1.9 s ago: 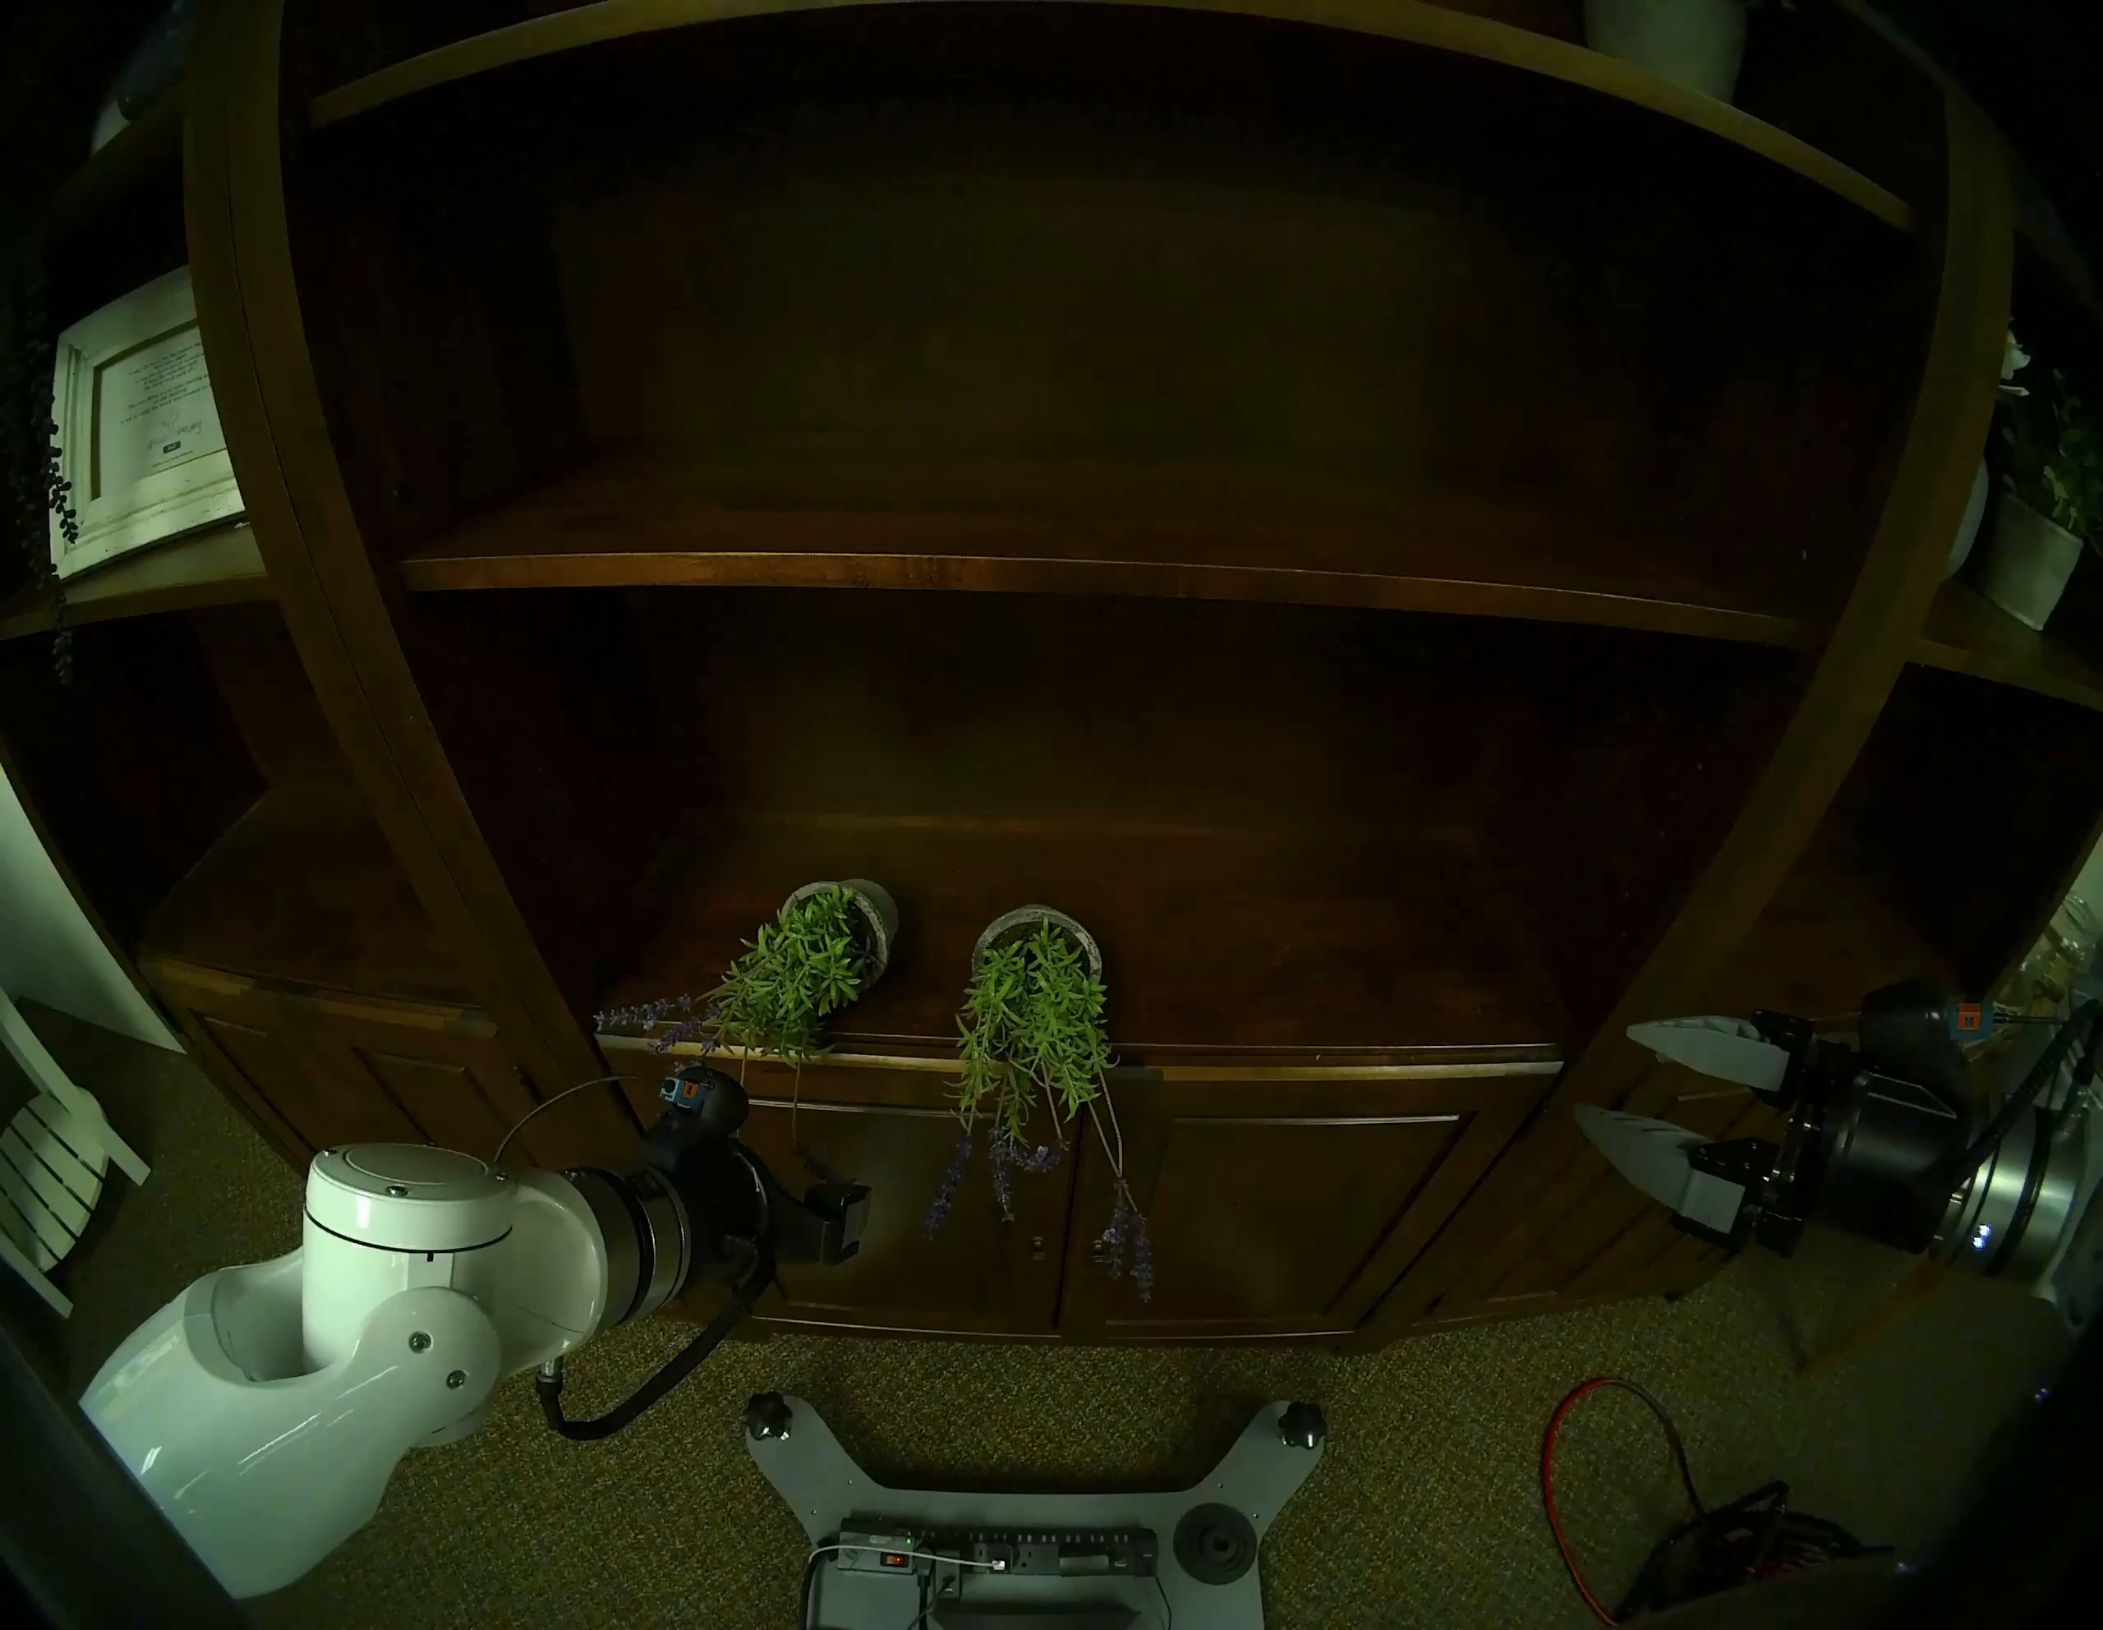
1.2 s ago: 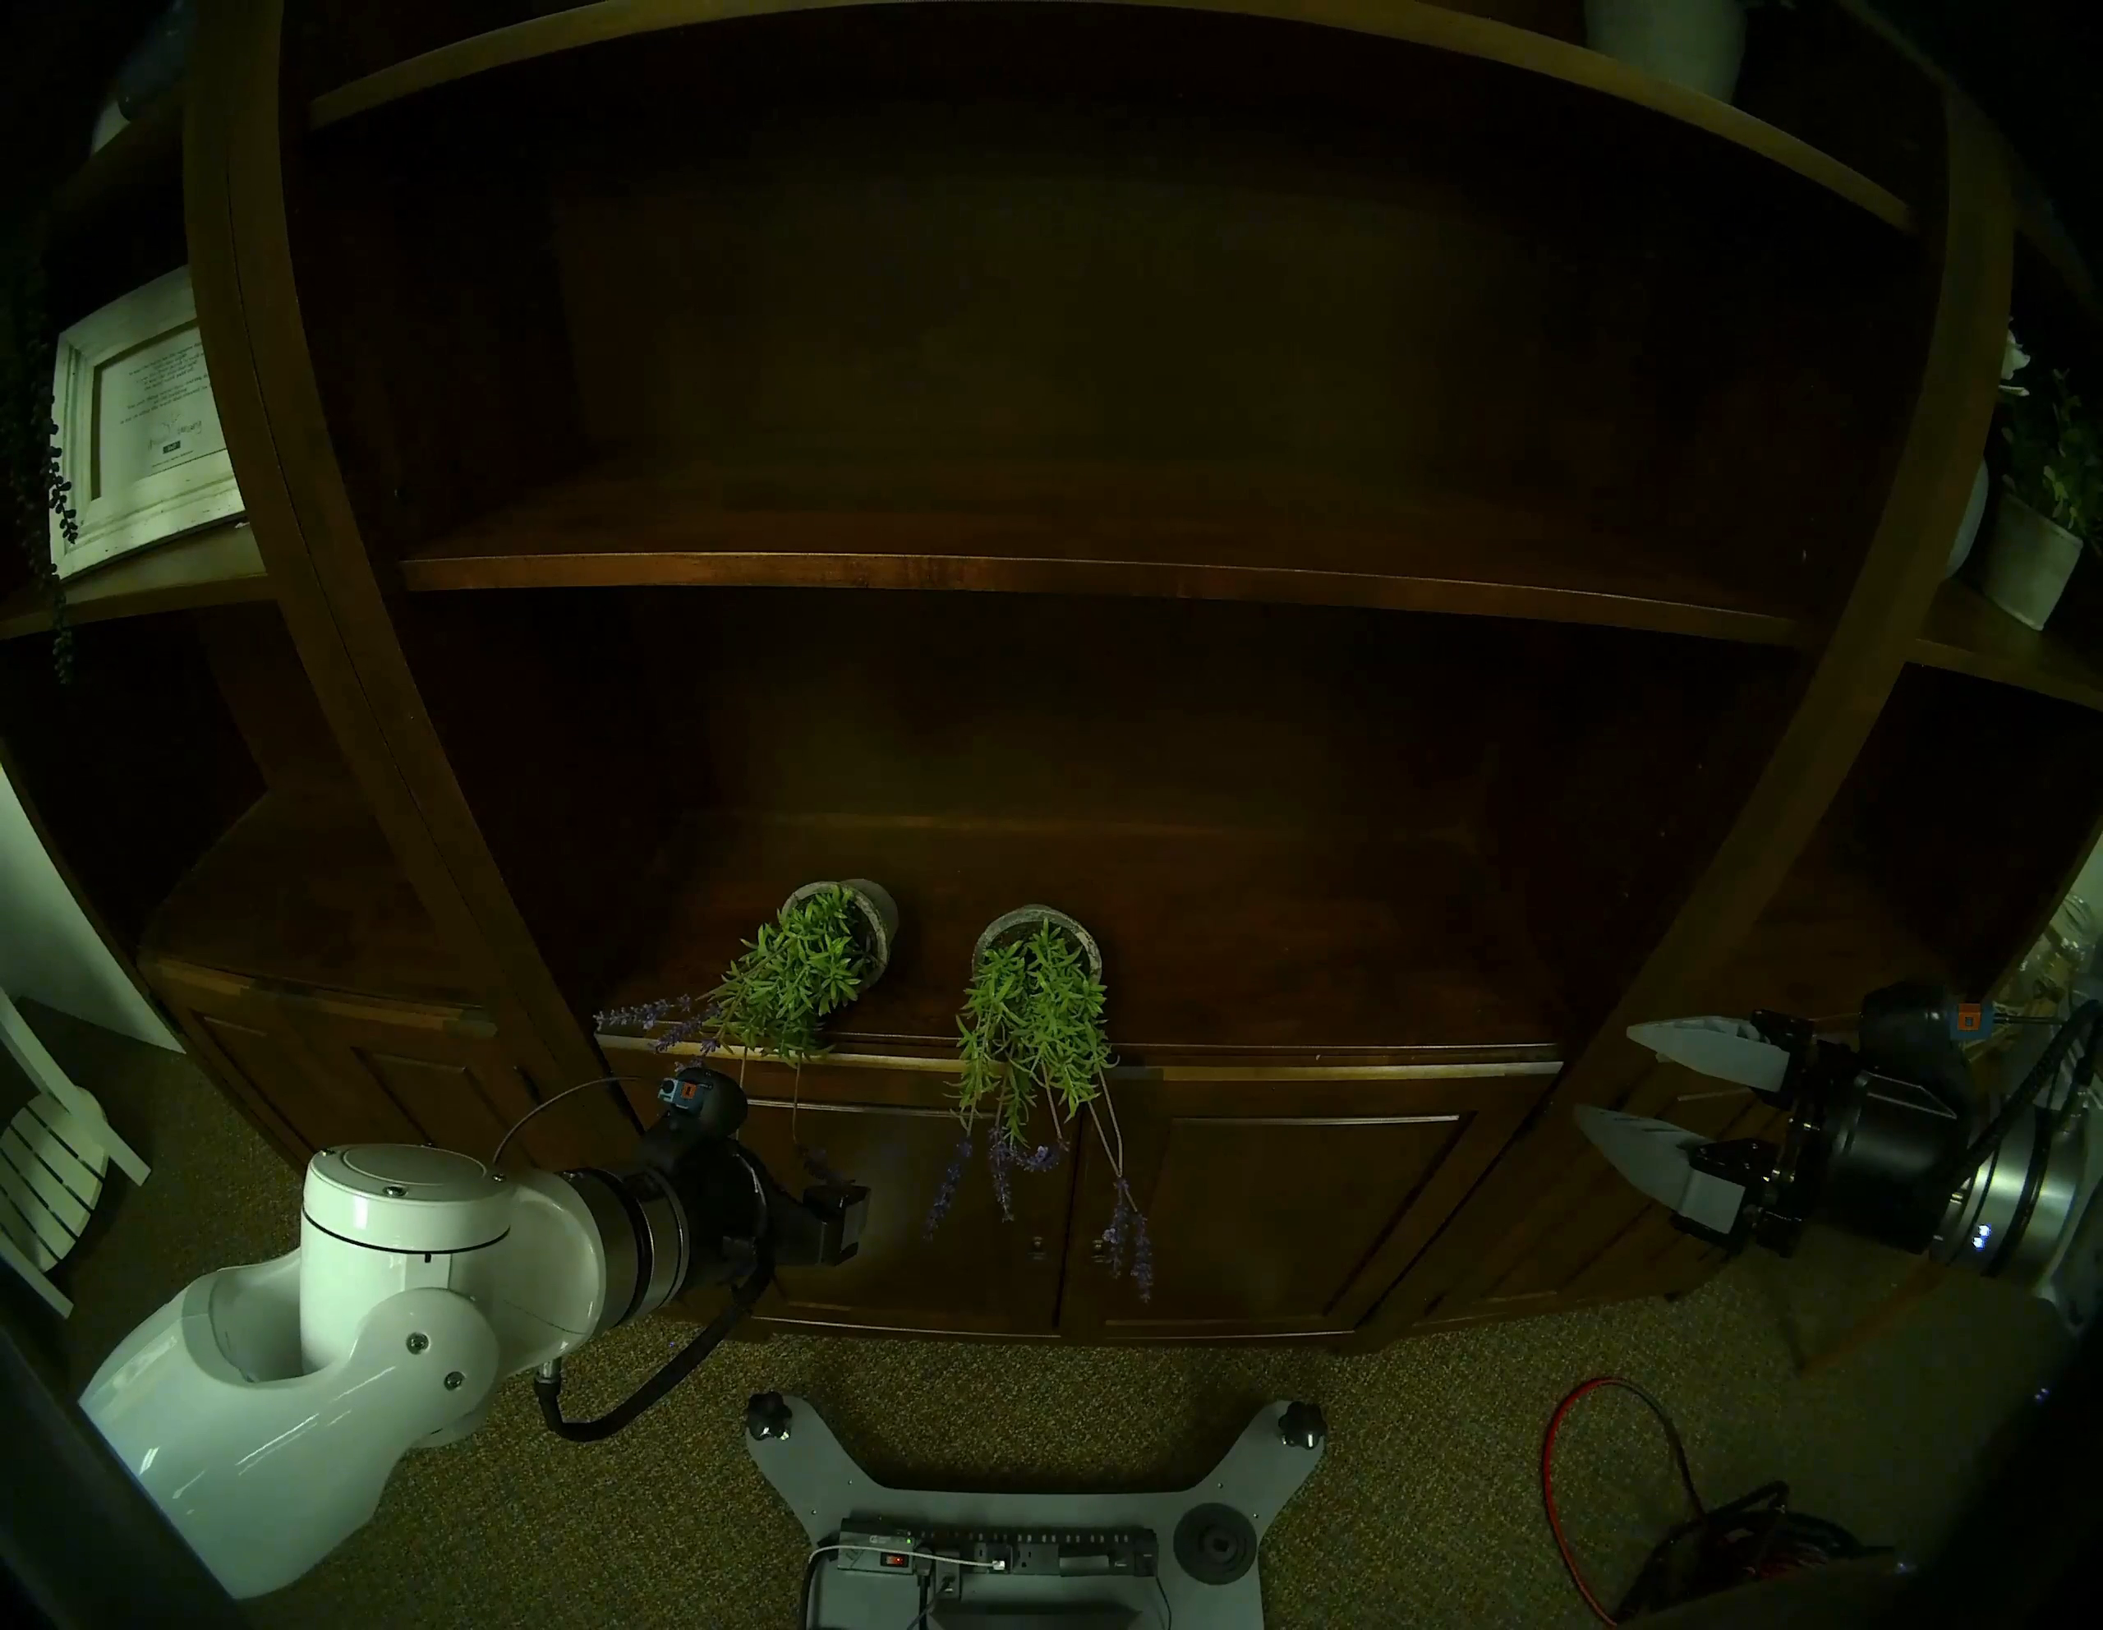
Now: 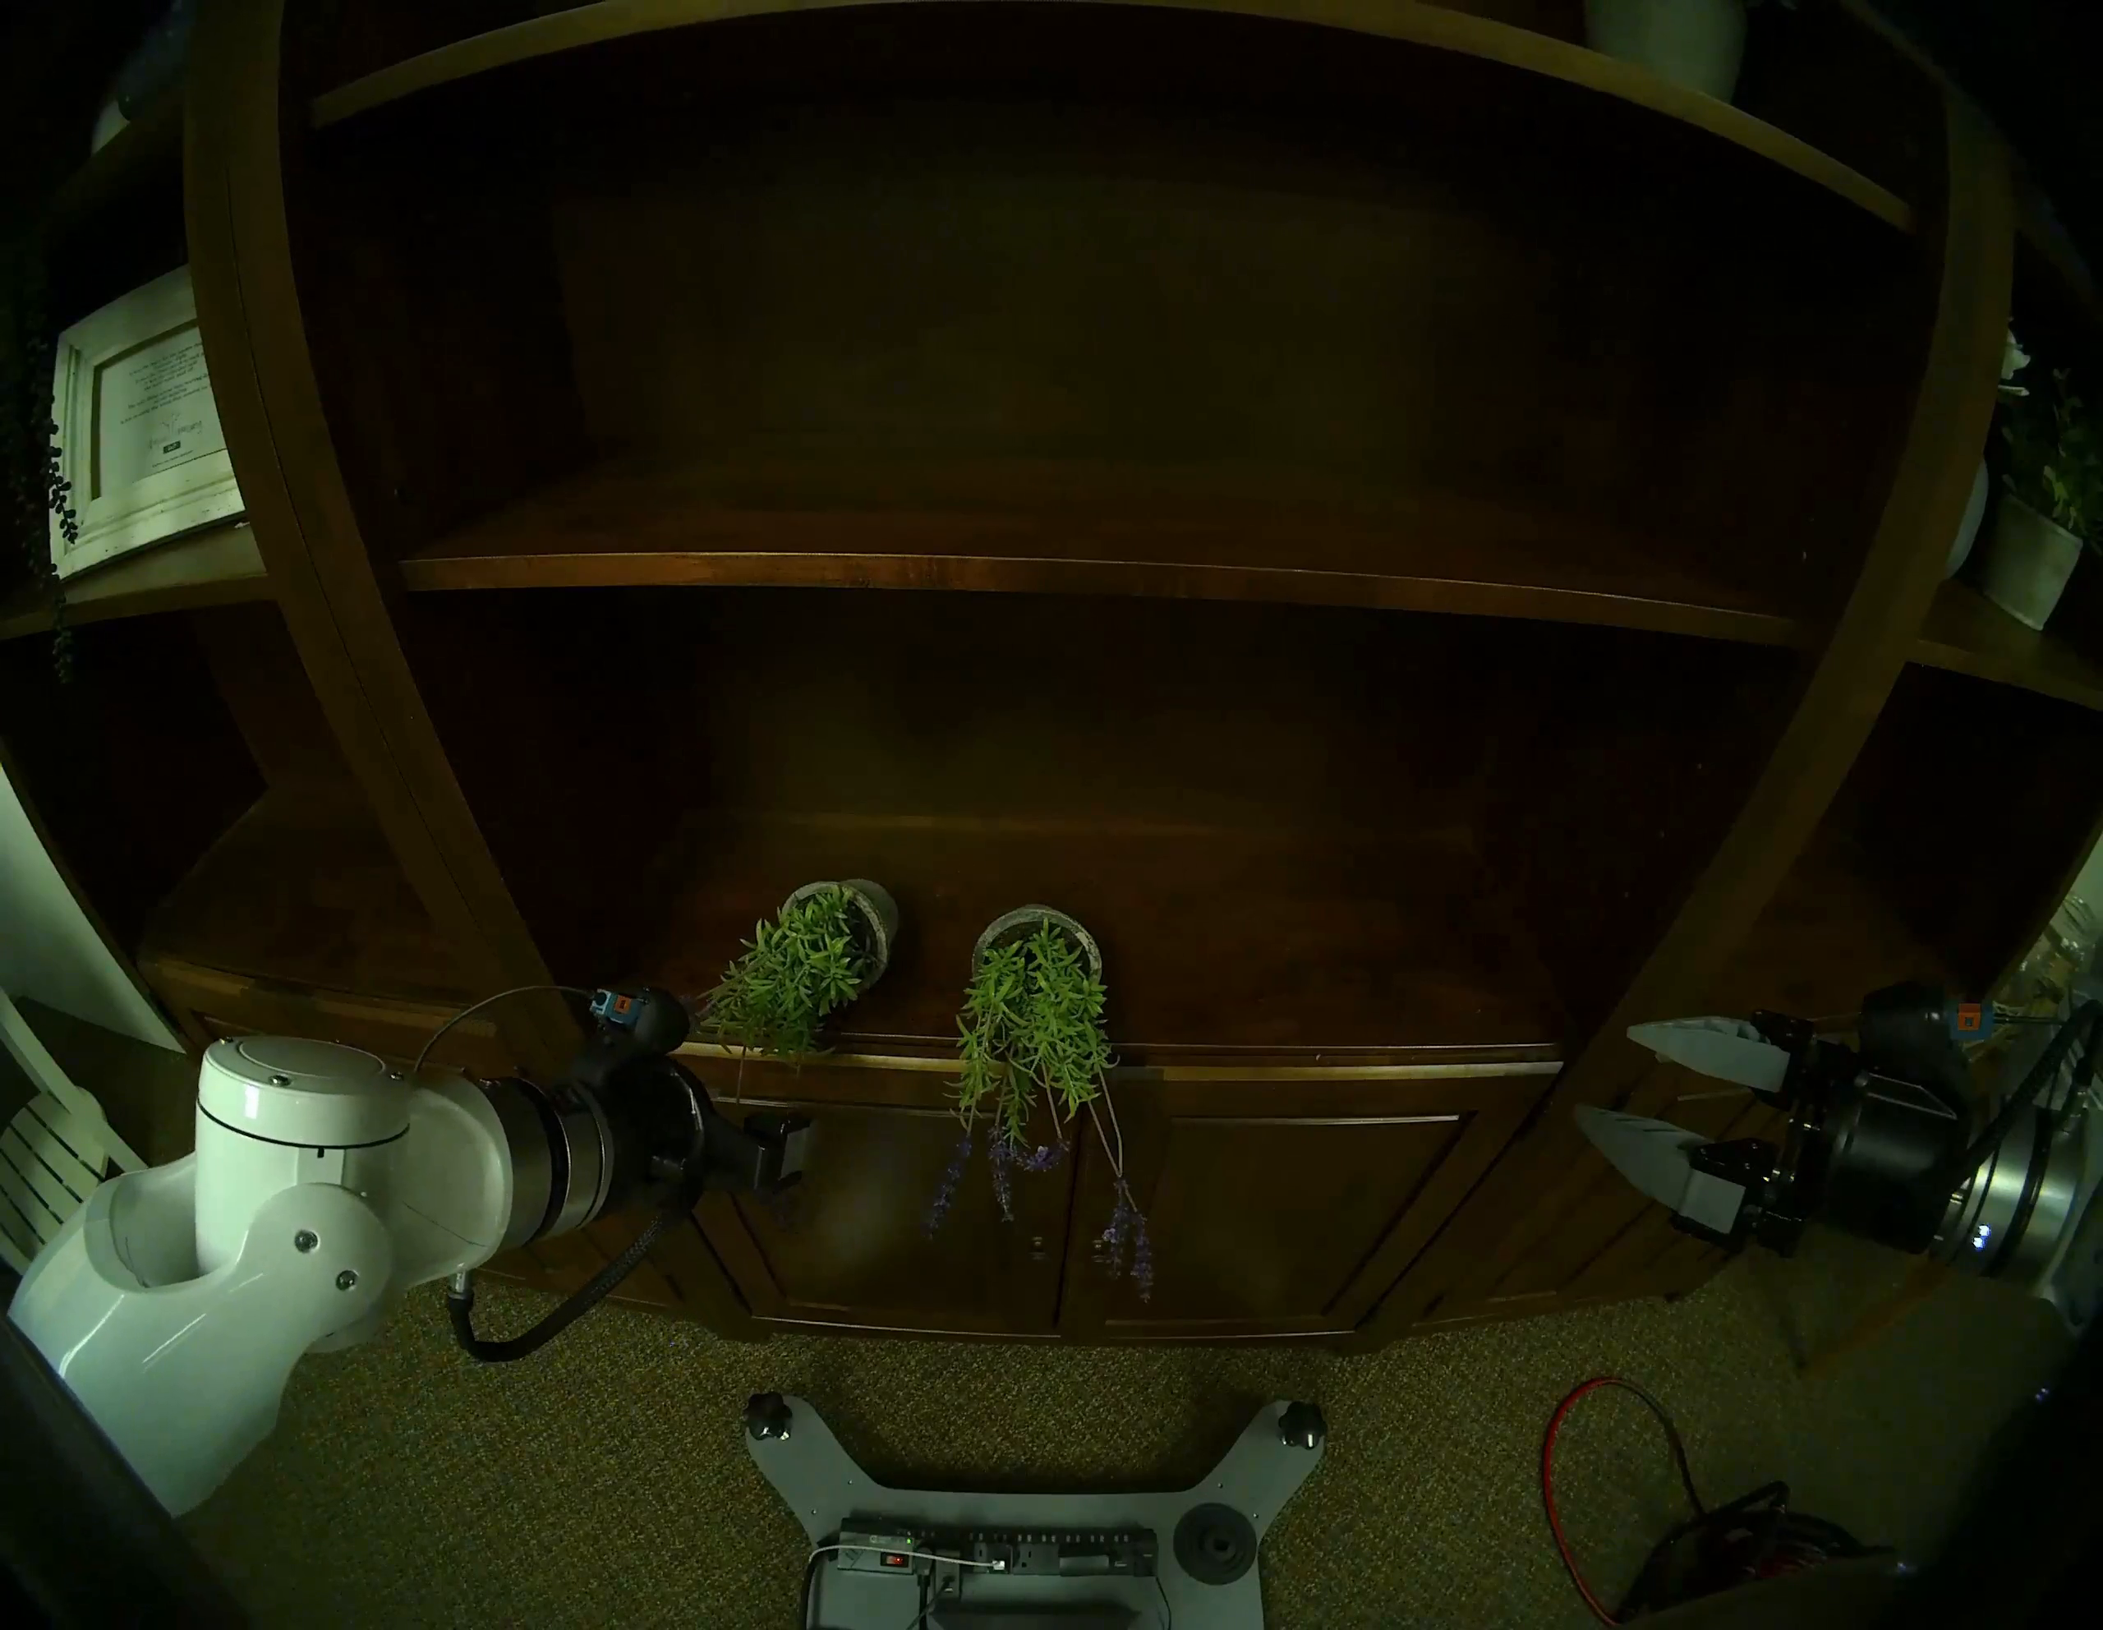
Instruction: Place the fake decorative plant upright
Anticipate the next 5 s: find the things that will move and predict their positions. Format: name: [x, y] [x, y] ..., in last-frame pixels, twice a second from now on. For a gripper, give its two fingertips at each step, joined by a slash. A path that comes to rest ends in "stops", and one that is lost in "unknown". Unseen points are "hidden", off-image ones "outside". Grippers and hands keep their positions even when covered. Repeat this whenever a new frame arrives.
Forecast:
robot's left gripper: [674, 1082]/[775, 1114] [640, 1012]/[741, 1044] [589, 922]/[689, 955] [577, 917]/[675, 951] [542, 982]/[639, 1024] [548, 1003]/[642, 1044] [554, 1012]/[639, 1041] [562, 976]/[645, 1001] [593, 940]/[672, 958] [612, 926]/[690, 942] [621, 879]/[697, 892]

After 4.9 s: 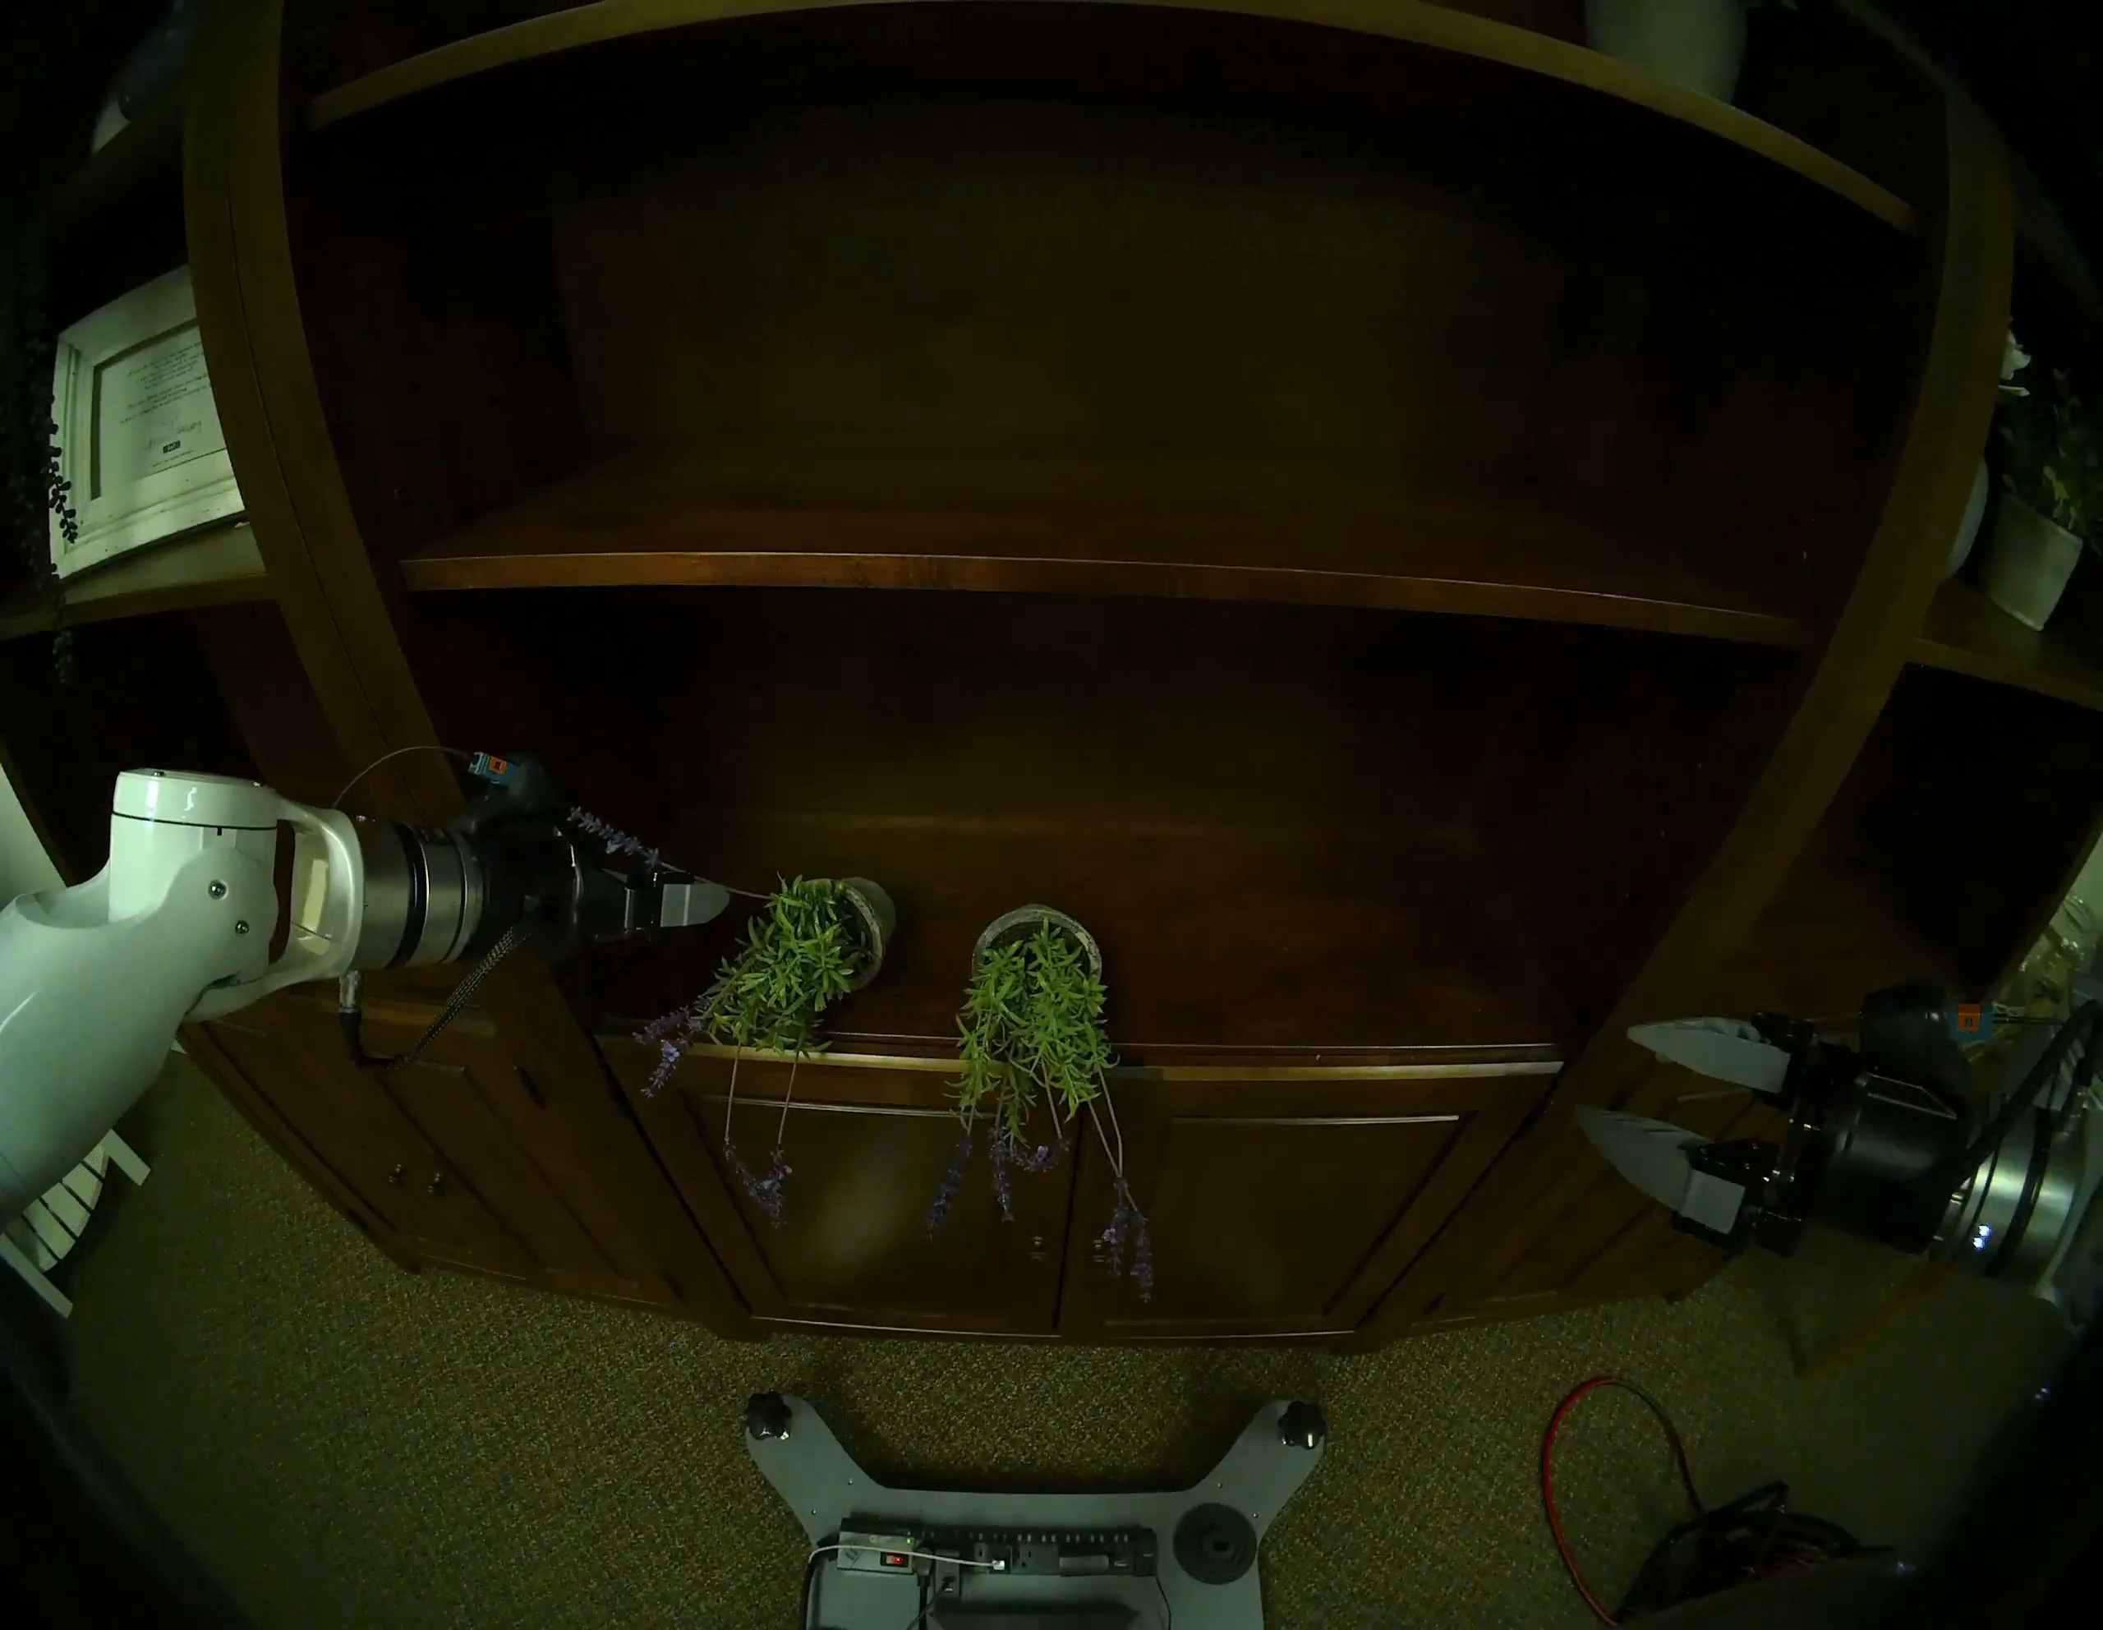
potted fake lavender plant: [802, 956] [809, 961] [814, 963] [823, 963] [831, 963] [831, 963] [839, 965] [844, 966] [839, 953] [812, 929] [800, 910]
robot's left gripper: [613, 876]/[689, 889] [653, 905]/[728, 920] [667, 925]/[741, 940] [709, 937]/[782, 950] [748, 947]/[823, 959] [756, 948]/[833, 962] [785, 950]/[817, 957] [803, 953]/[806, 954] [798, 929]/[801, 930] [774, 900]/[778, 900] [769, 881]/[773, 881]

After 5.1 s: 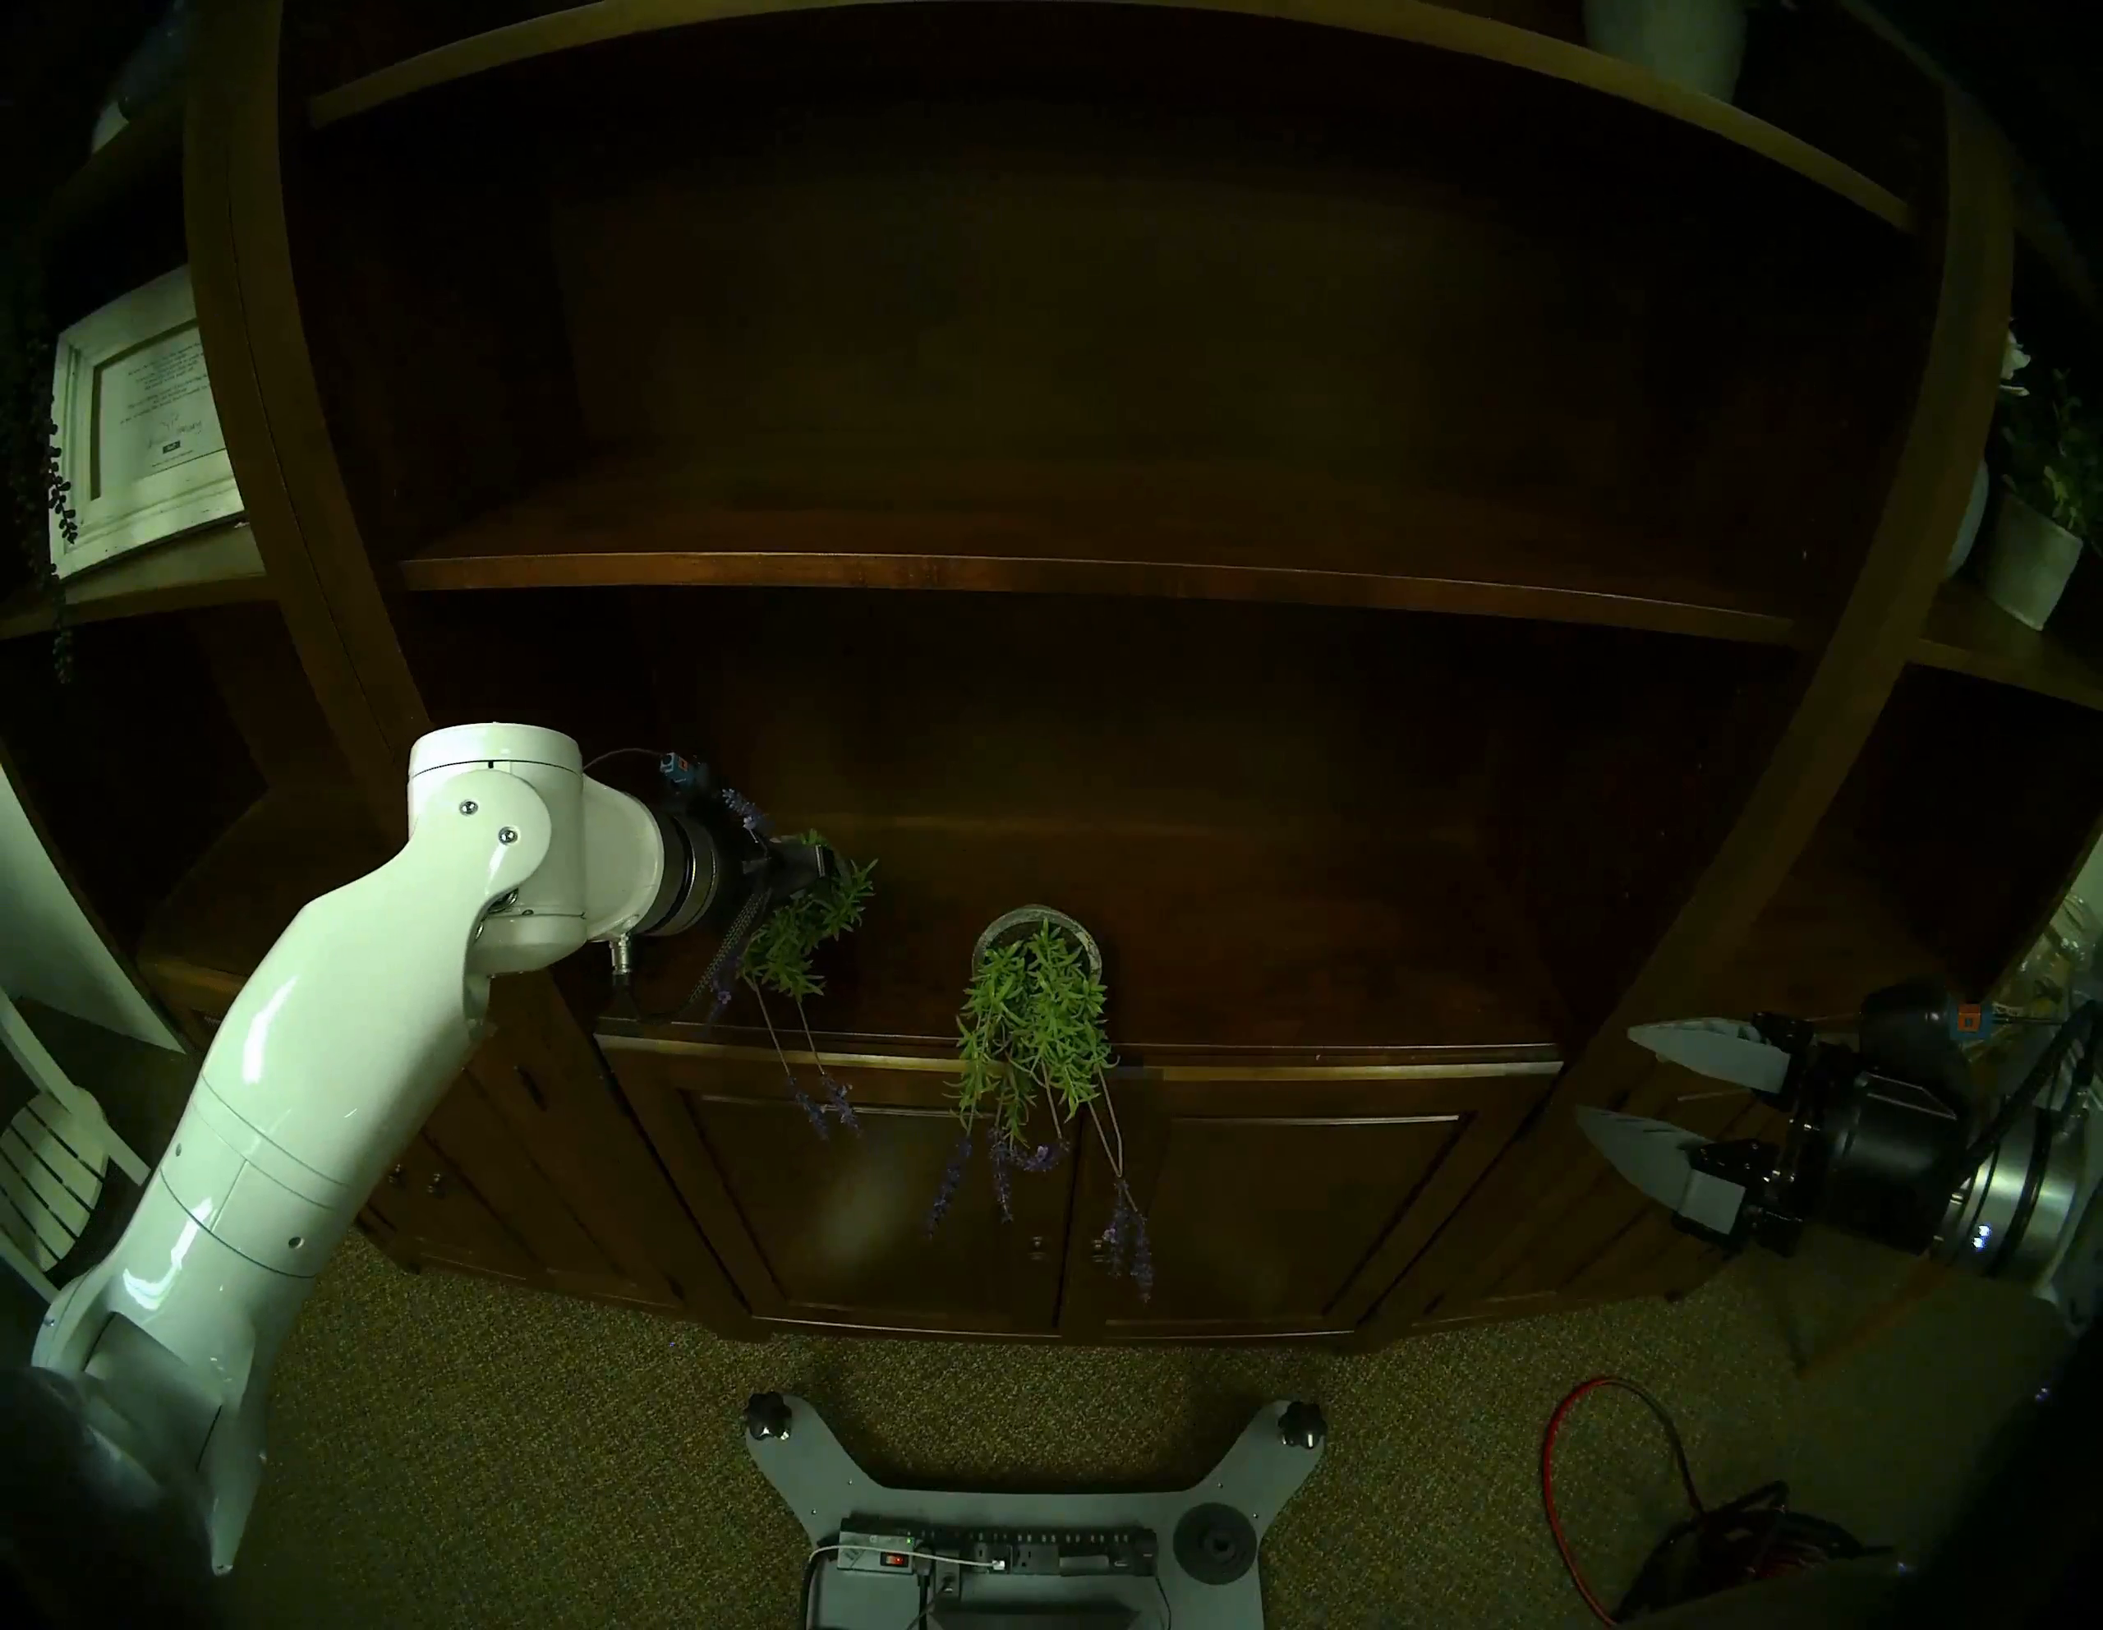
potted fake lavender plant: [799, 907] [837, 887] [875, 866] [895, 864] [903, 874] [910, 884] [899, 887] stops
robot's left gripper: [775, 876]/[779, 875] [799, 846]/[802, 845] [854, 829]/[857, 828] [867, 828]/[922, 810] [864, 837]/[950, 811] [840, 902]/[928, 885] [800, 892]/[890, 876] [765, 898]/[857, 883] [706, 905]/[799, 892] [655, 922]/[748, 905] [644, 926]/[727, 901]

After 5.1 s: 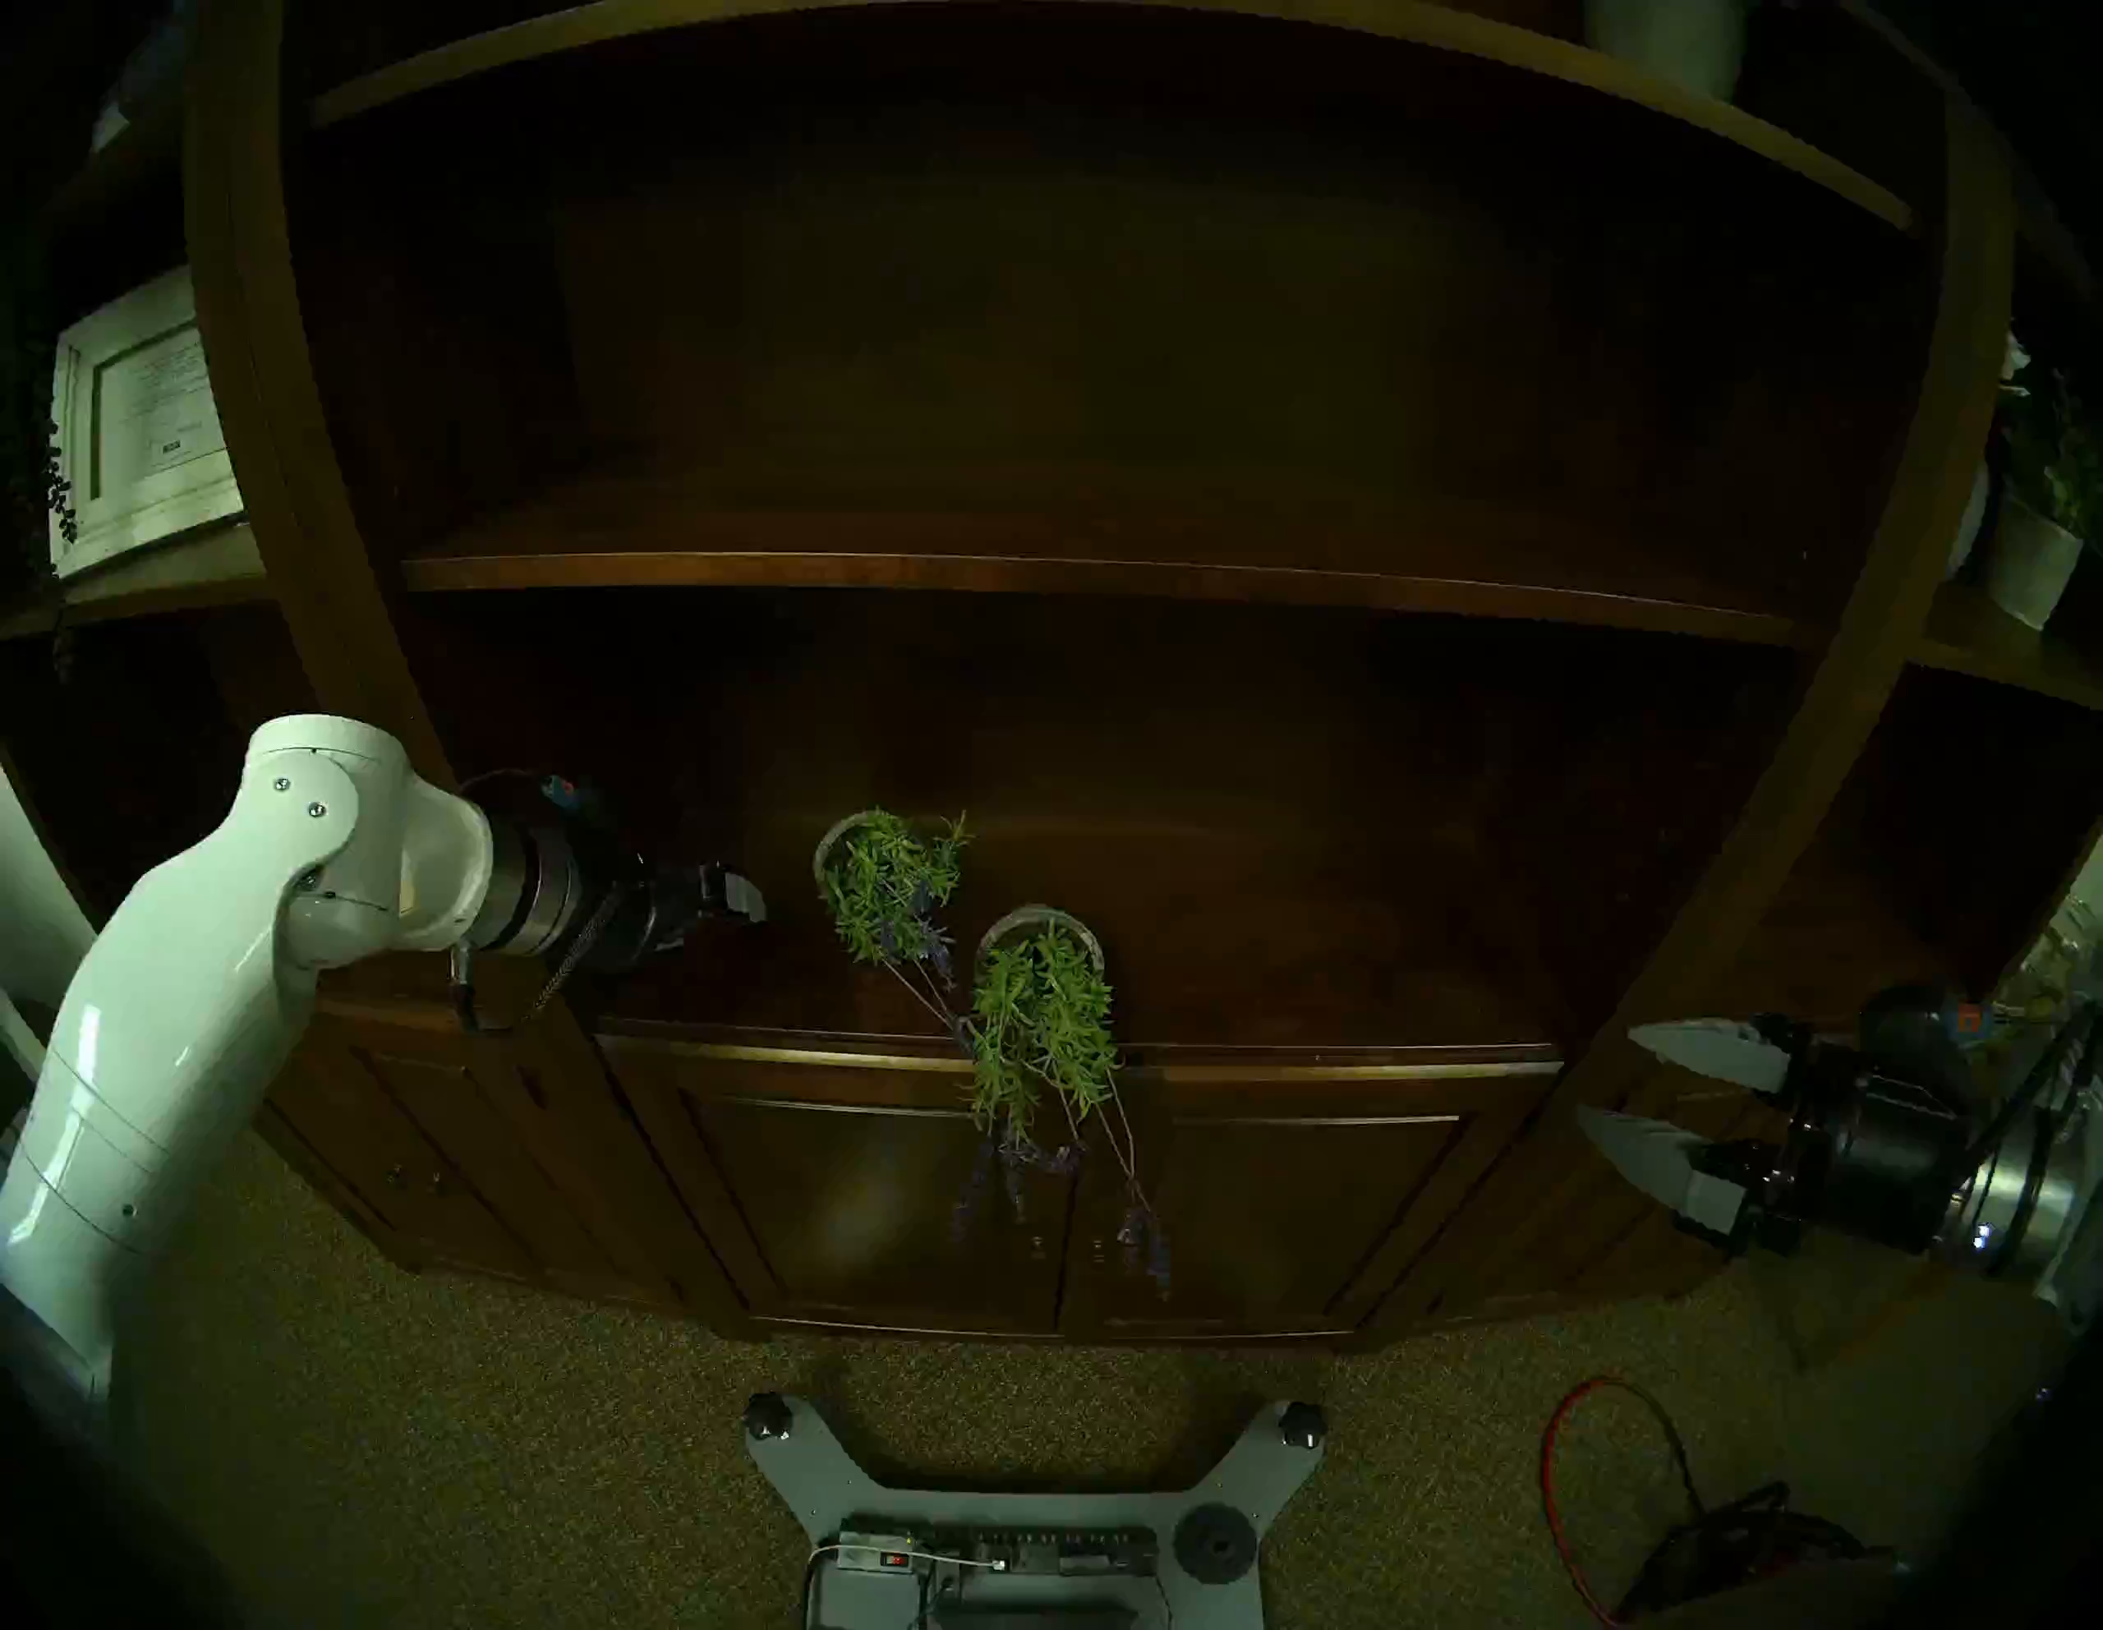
robot's left gripper: [651, 929]/[735, 906] [674, 925]/[756, 911] [703, 886]/[783, 875] [722, 874]/[801, 864] [727, 845]/[804, 835] [748, 833]/[824, 826] [757, 834]/[832, 829] [770, 829]/[838, 828] [785, 831]/[828, 833] stops

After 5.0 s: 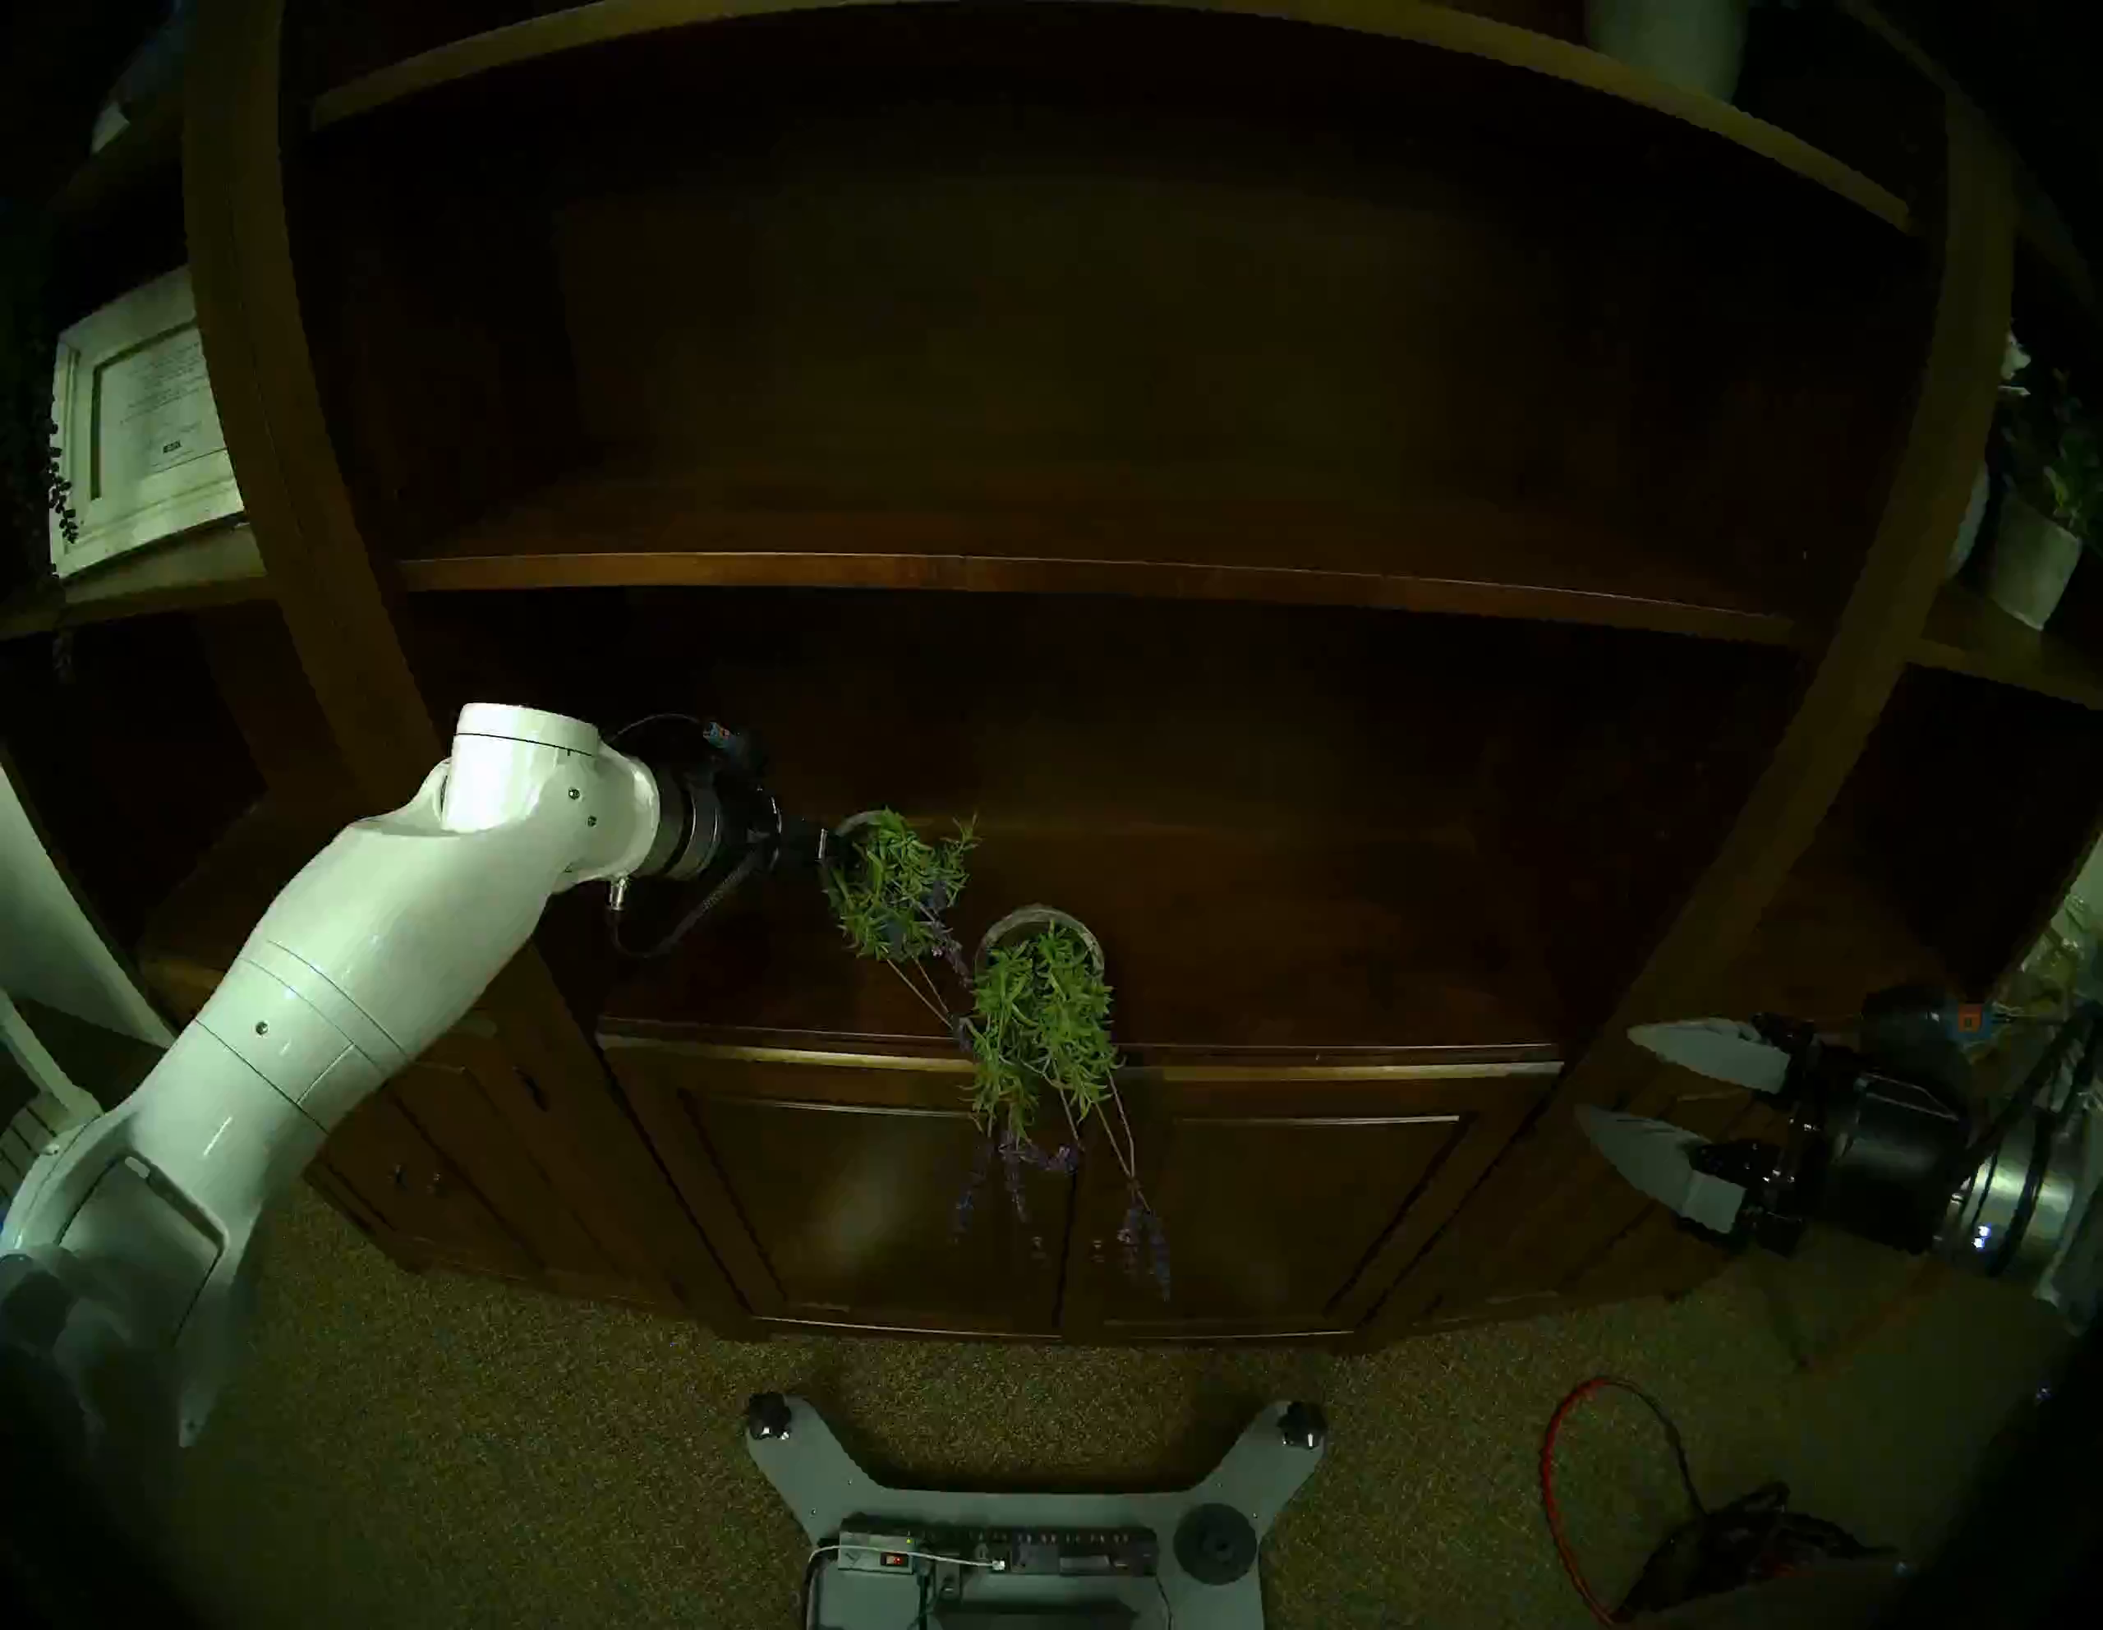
robot's left gripper: [788, 836]/[818, 840] [799, 840]/[822, 843] [799, 847]/[836, 852] [789, 848]/[843, 855] [803, 853]/[844, 857] [805, 856]/[848, 861] [808, 855]/[853, 860] [825, 855]/[851, 858] [824, 869]/[826, 869] [799, 873]/[802, 873] [797, 872]/[800, 873]

